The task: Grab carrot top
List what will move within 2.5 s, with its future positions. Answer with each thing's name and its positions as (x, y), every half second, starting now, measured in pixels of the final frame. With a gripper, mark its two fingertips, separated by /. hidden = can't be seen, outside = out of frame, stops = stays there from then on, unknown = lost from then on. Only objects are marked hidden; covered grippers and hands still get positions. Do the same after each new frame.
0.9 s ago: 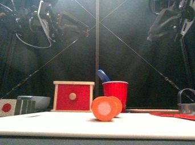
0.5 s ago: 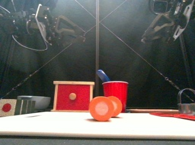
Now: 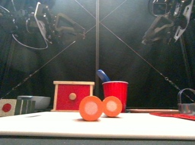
orange toy carrot piece: (91, 108) (95, 108) (98, 109) (102, 109) stops
left gripper: (84, 38)/(85, 31) (87, 49)/(91, 42) (91, 60)/(98, 53) (95, 71)/(105, 64) (94, 83)/(114, 77) (94, 95)/(122, 90)
right gripper: (145, 44)/(142, 43) (148, 52)/(146, 51) (152, 60)/(149, 59) (155, 68)/(153, 67) (161, 75)/(158, 73) (167, 81)/(163, 80)

